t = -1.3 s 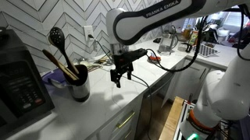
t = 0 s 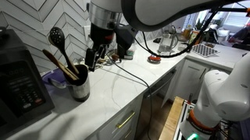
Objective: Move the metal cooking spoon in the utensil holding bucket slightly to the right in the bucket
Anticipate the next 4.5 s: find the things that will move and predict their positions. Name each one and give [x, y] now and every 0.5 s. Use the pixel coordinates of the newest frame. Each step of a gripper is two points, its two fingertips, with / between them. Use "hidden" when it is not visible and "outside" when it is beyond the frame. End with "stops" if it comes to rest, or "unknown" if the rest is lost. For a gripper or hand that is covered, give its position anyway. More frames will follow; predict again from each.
metal cooking spoon: [59, 84] [59, 84] [59, 84] [60, 82] [60, 81] [61, 76] [66, 71] [77, 74] [79, 75] [79, 75]
gripper: [102, 57]/[92, 69] [92, 56]/[82, 68] [62, 59]/[48, 73] [57, 78]/[47, 90] [54, 82]/[53, 84] [53, 74]/[52, 75] [57, 65]/[55, 65] [74, 71]/[73, 71] [86, 71]/[80, 71] [104, 44]/[93, 45]

